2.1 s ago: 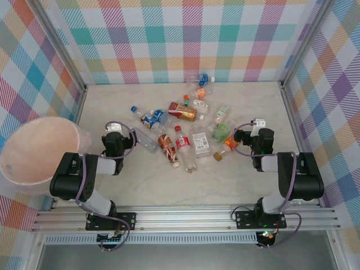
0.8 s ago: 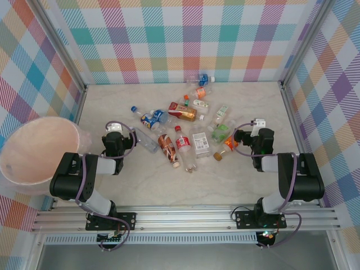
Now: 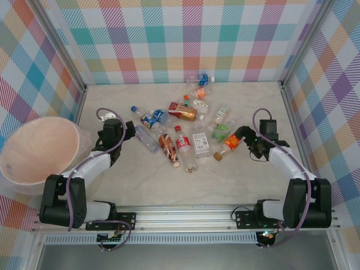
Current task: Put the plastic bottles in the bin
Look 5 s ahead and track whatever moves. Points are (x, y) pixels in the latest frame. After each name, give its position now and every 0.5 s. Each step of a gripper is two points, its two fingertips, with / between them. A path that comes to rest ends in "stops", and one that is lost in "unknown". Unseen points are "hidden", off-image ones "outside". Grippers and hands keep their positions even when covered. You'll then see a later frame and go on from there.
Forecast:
orange-label bottle with gold cap: (228, 146) (228, 146) (228, 147) (223, 140) (208, 128) (197, 123) (181, 115) (115, 117) (37, 121) (64, 139) (68, 146)
cream bin with plastic liner: (48, 157) (48, 157) (48, 157) (48, 157) (48, 157) (48, 157) (48, 157) (48, 157) (48, 157) (52, 156) (56, 152)
robot's left gripper: (109, 130)/(128, 124) (118, 135)/(135, 126) (132, 135)/(148, 127) (151, 123)/(168, 120) (189, 130)/(203, 136) (200, 131)/(207, 134) (181, 124)/(191, 126) (122, 102)/(137, 101) (42, 133)/(56, 124) (59, 140)/(70, 130) (65, 136)/(77, 123)
robot's right gripper: (238, 134)/(251, 147) (232, 137)/(242, 150) (234, 134)/(240, 143) (229, 126)/(235, 133) (211, 113)/(217, 118) (202, 111)/(208, 116) (207, 98)/(221, 105) (217, 98)/(232, 107) (214, 101)/(230, 110) (212, 102)/(229, 111) (210, 104)/(227, 112)

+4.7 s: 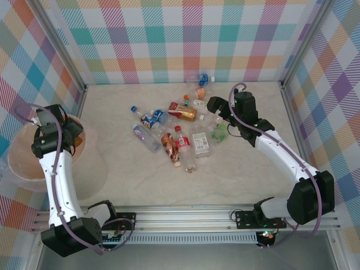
orange-label bottle with gold cap: (64, 139) (71, 151) hidden hidden hidden hidden hidden hidden hidden (66, 164) (66, 164)
green-label bottle: (222, 132) (222, 132) (222, 132) (222, 132) (222, 133) (223, 134) (221, 131) (218, 126) (213, 118) (208, 113) (200, 111)
robot's left gripper: (62, 137)/(72, 127) (65, 136)/(77, 122) (59, 139)/(76, 120) (63, 129)/(80, 111) (88, 114)/(104, 103) (120, 111)/(138, 104) (143, 111)/(162, 108) (172, 122)/(189, 123) (192, 128)/(207, 131) (201, 125)/(211, 127) (200, 122)/(208, 123)
robot's right gripper: (211, 102)/(227, 110) (210, 104)/(227, 112) (216, 121)/(232, 131) (221, 125)/(235, 137) (220, 124)/(232, 134) (222, 127)/(232, 135) (225, 125)/(233, 131) (215, 116)/(222, 122) (207, 113)/(213, 118) (204, 108)/(210, 113) (203, 103)/(211, 111)

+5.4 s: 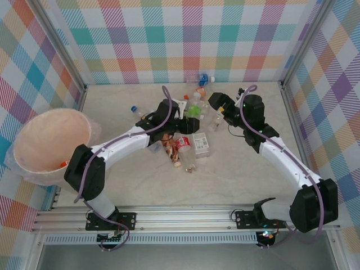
green-label bottle: (194, 110) (167, 98) (119, 87) (65, 98) (39, 124) hidden hidden hidden hidden hidden hidden
robot's left gripper: (189, 122)/(198, 123) (163, 115)/(174, 117) (113, 97)/(129, 97) (53, 112)/(68, 106) (55, 146)/(67, 137) (65, 154)/(76, 143) (63, 154)/(77, 138) (70, 134)/(85, 119) (92, 120)/(110, 108) (122, 114)/(141, 106) (118, 116)/(137, 107)
robot's right gripper: (210, 97)/(221, 108) (214, 109)/(227, 119) (214, 108)/(227, 117) (211, 110)/(225, 119) (208, 107)/(221, 116) (208, 109)/(221, 118) (210, 109)/(225, 117) (215, 118)/(230, 127) (204, 133)/(220, 137) (195, 141)/(212, 141) (195, 148)/(213, 146)

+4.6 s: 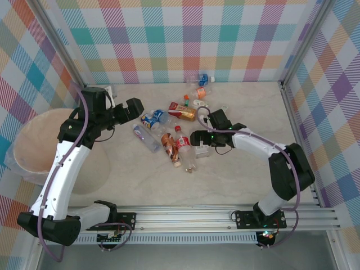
square clear bottle with white label: (200, 141) (201, 141) (201, 141) (204, 139) (203, 128) (197, 124) (190, 121) (189, 122) (185, 119) (162, 112) (135, 103)
robot's left gripper: (122, 114)/(140, 106) (118, 116)/(137, 107) (119, 116)/(138, 107) (122, 116)/(141, 107) (142, 120)/(159, 111) (178, 124)/(195, 120) (184, 122)/(198, 118) (187, 122)/(197, 120) (185, 119)/(194, 117) (163, 108)/(172, 105) (131, 102)/(143, 99)
robot's right gripper: (193, 141)/(211, 141) (196, 149)/(214, 147) (195, 152)/(212, 148) (198, 152)/(212, 148) (199, 143)/(214, 139) (189, 142)/(203, 136) (185, 141)/(198, 136) (183, 139)/(195, 134) (182, 141)/(196, 133) (197, 132)/(215, 126) (205, 126)/(225, 126)

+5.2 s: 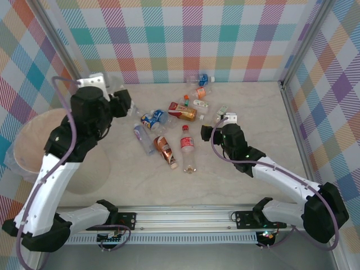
square clear bottle with white label: (119, 98) (61, 104) (36, 125) hidden hidden hidden hidden hidden hidden hidden hidden
robot's left gripper: (110, 94)/(124, 92) (52, 100)/(70, 94) (25, 128)/(42, 119) (31, 146)/(45, 139) (22, 148)/(42, 139) (44, 129)/(67, 119) (82, 98)/(108, 92) (126, 110)/(148, 103) (137, 132)/(156, 125) (134, 139)/(150, 131) (137, 142)/(148, 135)
robot's right gripper: (206, 126)/(226, 126) (203, 122)/(224, 122) (199, 116)/(220, 115) (199, 118)/(219, 117) (201, 120)/(221, 119) (203, 119)/(224, 119) (204, 119)/(225, 119) (211, 122)/(232, 123) (215, 128)/(236, 130) stops

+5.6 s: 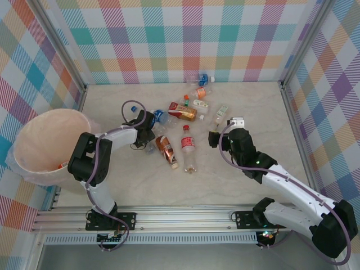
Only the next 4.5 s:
bluish clear bottle: (146, 138) (143, 120) (133, 102) (93, 92) (53, 106) (52, 123) hidden (73, 145) hidden hidden
robot's left gripper: (140, 141)/(148, 136) (140, 123)/(147, 118) (132, 99)/(140, 95) (85, 91)/(97, 87) (46, 114)/(59, 106) (58, 133)/(70, 123) (60, 133)/(81, 117) (76, 117)/(98, 103) (113, 110)/(135, 101) (137, 119)/(158, 112)
robot's right gripper: (213, 132)/(234, 131) (203, 133)/(223, 125) (199, 132)/(217, 123) (194, 131)/(212, 122) (192, 130)/(210, 121) (192, 131)/(210, 122) (192, 131)/(210, 122) (199, 131)/(218, 128) (195, 143)/(212, 142) (188, 159)/(205, 156)

